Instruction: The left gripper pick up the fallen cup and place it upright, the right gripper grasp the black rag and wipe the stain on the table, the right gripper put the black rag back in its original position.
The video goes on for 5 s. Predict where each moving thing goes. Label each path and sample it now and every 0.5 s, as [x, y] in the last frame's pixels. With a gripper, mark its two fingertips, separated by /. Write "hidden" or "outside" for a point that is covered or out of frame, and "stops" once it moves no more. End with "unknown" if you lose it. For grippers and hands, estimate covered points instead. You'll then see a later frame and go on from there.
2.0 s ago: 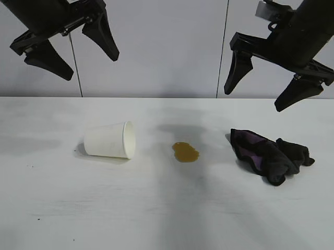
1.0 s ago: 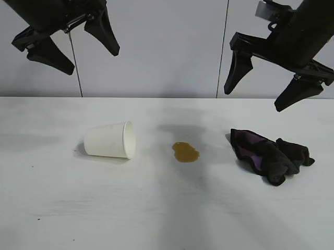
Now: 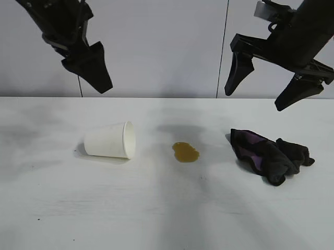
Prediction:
white paper cup: [111, 140] [111, 140] [111, 140] [110, 140] [111, 142] [118, 144] [122, 115] [122, 114] [122, 114] [123, 117] [123, 131]
robot's left gripper: [109, 98]/[115, 116] [117, 125]/[115, 146] [125, 135]/[120, 157] [128, 144]/[125, 165] [130, 146]/[126, 163] [141, 135]/[139, 150] [139, 85]/[136, 94] [135, 52]/[135, 58] [132, 90]/[133, 99] [130, 115]/[131, 126] [130, 122]/[131, 133]

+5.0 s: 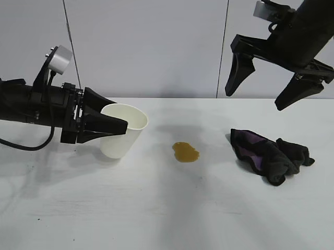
white paper cup: [123, 130] [123, 141] [122, 142] [121, 146] stops
black rag: [270, 155] [270, 155] [270, 155] [270, 155] [270, 155] [270, 155] [270, 155] [270, 155] [270, 155] [239, 136] [183, 131]
robot's left gripper: [130, 121]/[131, 132] [130, 127]/[131, 138] [129, 127]/[132, 138] [109, 92]/[123, 83] [79, 86]/[104, 74] [81, 86]/[108, 77] [81, 86]/[108, 77] [82, 84]/[108, 75] stops
robot's right gripper: [238, 101]/[270, 110] [237, 100]/[269, 110] [237, 101]/[269, 110] [238, 101]/[269, 110] [237, 95]/[269, 103] [267, 83]/[300, 88] [265, 133]/[293, 134] [268, 161]/[282, 161] [263, 153]/[267, 154] [202, 116]/[205, 116] [179, 138]/[182, 138]

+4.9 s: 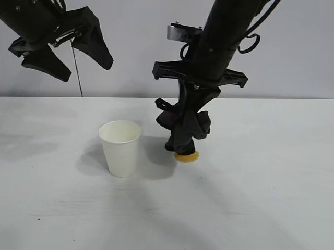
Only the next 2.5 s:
black rag: [184, 126] [180, 155] [177, 154] [205, 157] [233, 160] [261, 163]
robot's right gripper: [181, 132]/[185, 132] [172, 154]/[176, 154] [184, 152]/[187, 152] [224, 148]/[227, 148] [250, 150]/[253, 150] [245, 149]/[275, 150]

